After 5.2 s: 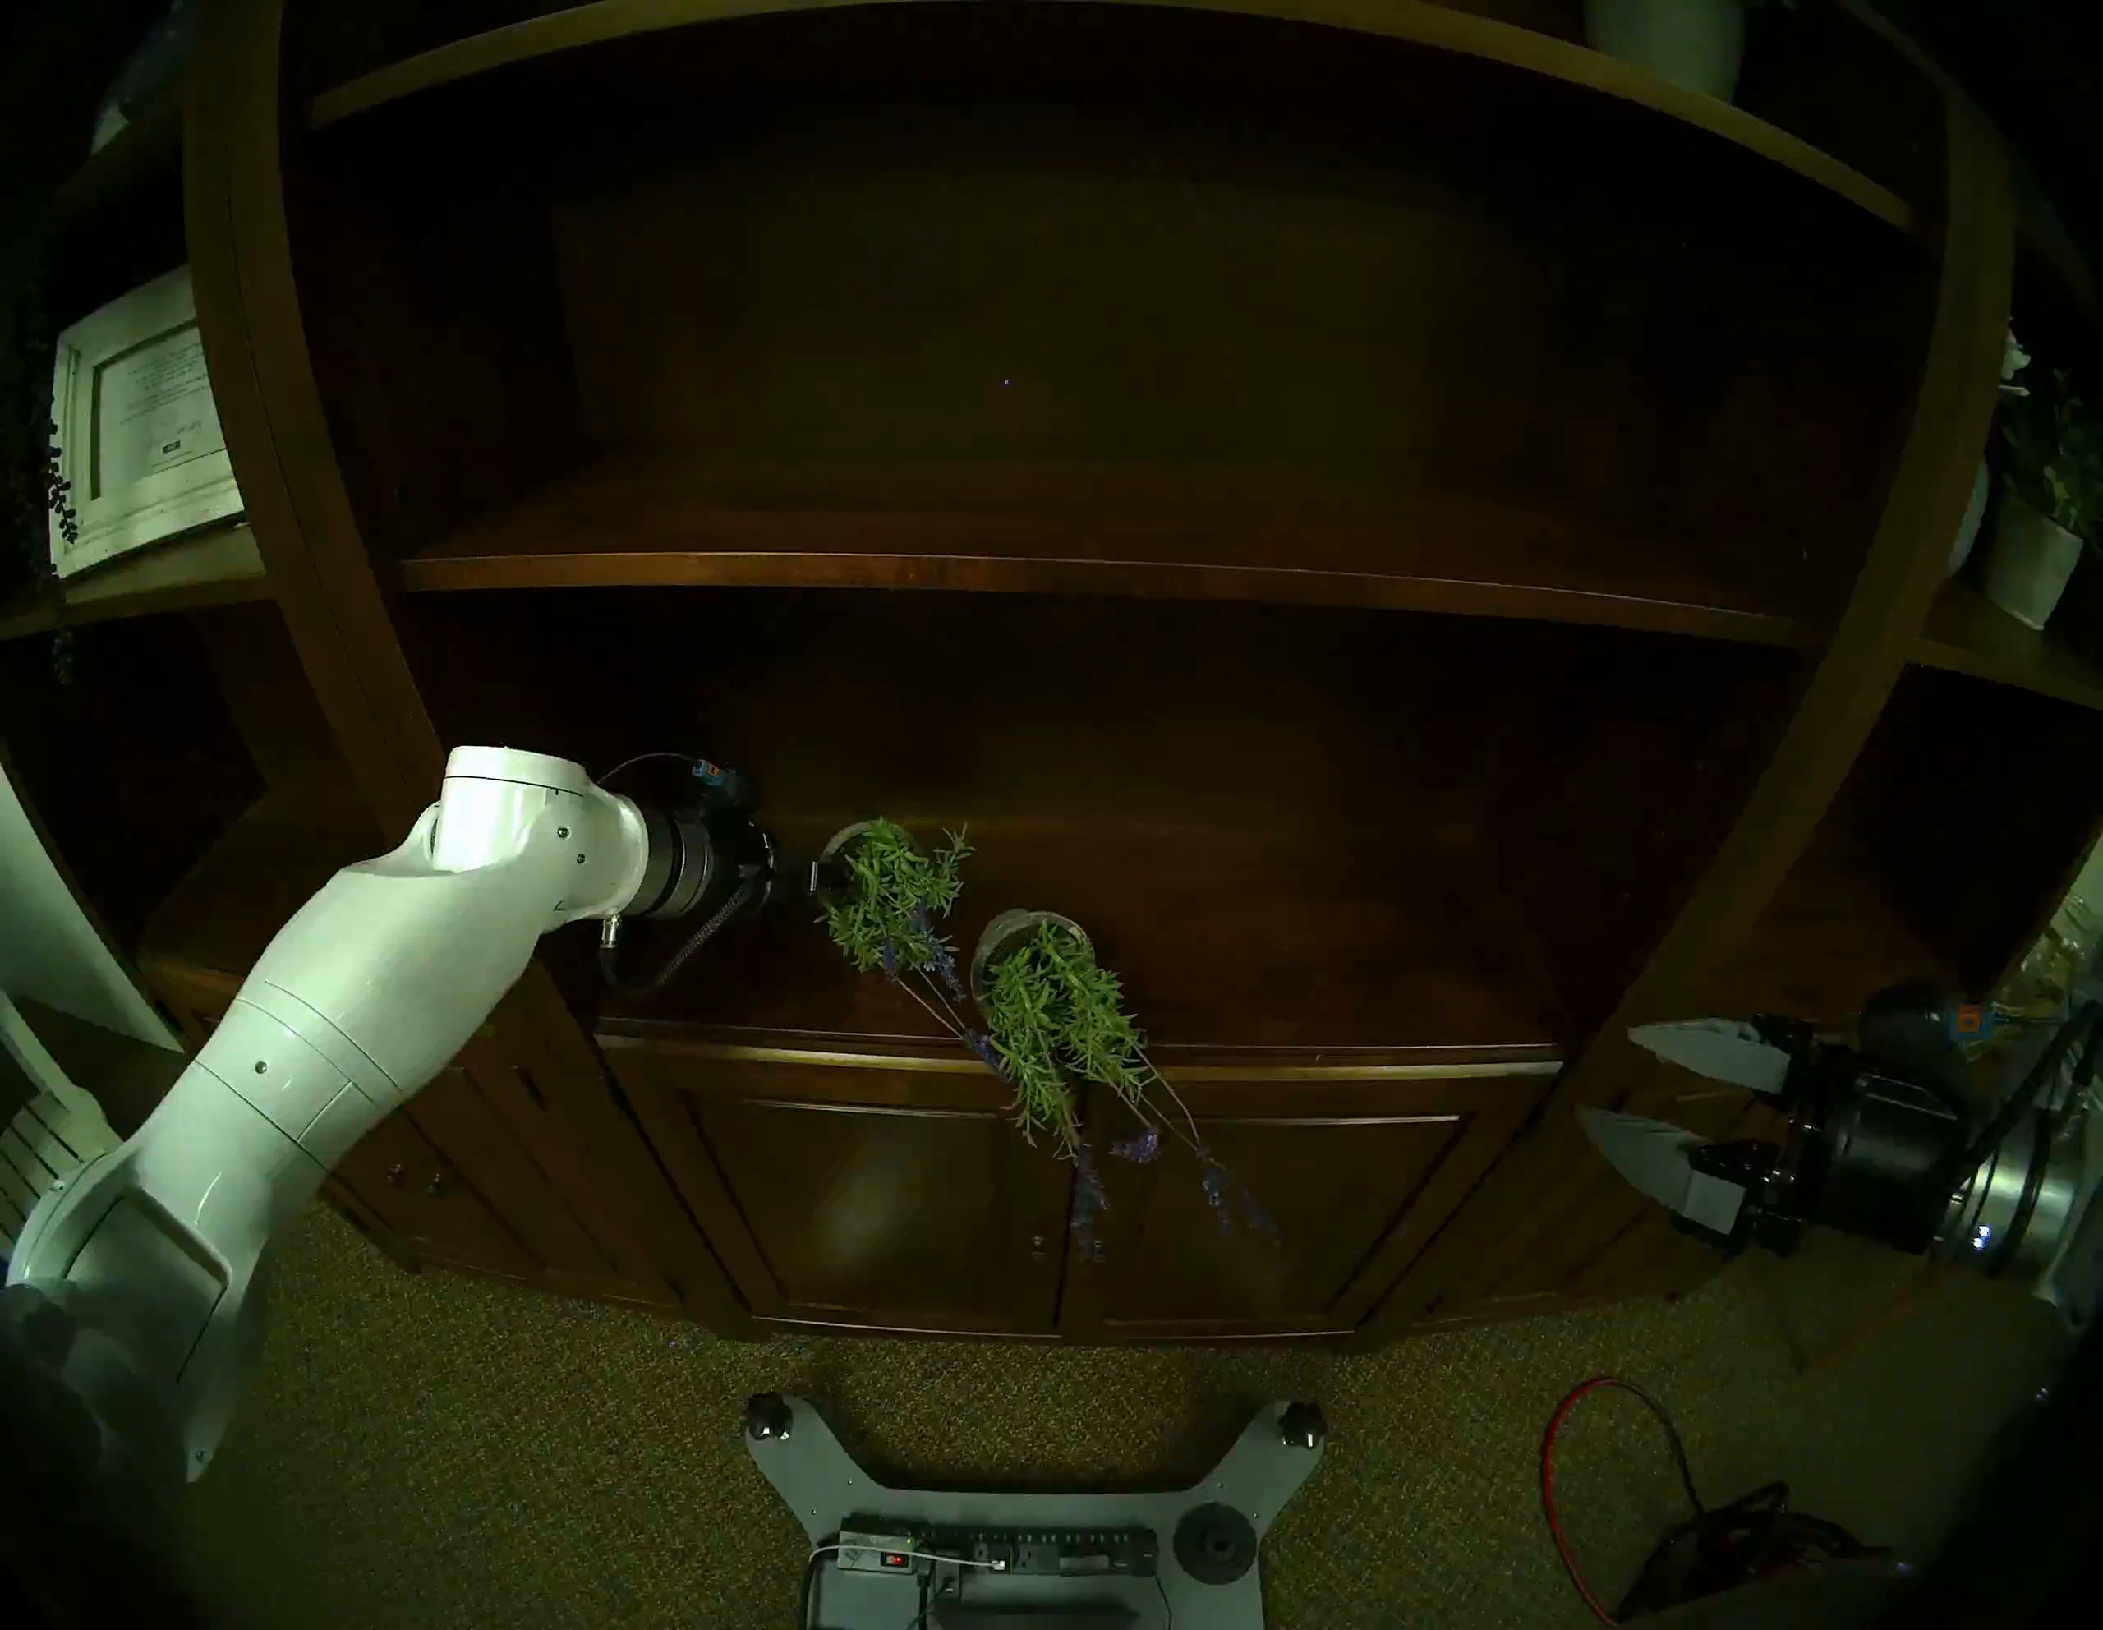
potted fake lavender plant: [887, 897] [860, 900] [844, 903] [831, 906] [835, 906] [837, 903] [836, 898] [851, 884] [899, 865] [938, 846] [959, 838]
robot's left gripper: [792, 872]/[795, 872] [762, 874]/[765, 875] [741, 876]/[743, 877] [730, 886]/[733, 886] [741, 892]/[743, 892] [739, 889]/[742, 888] [734, 883]/[737, 883] [753, 866]/[755, 866] [801, 854]/[803, 854] [838, 845]/[840, 844] [847, 869]/[849, 868]

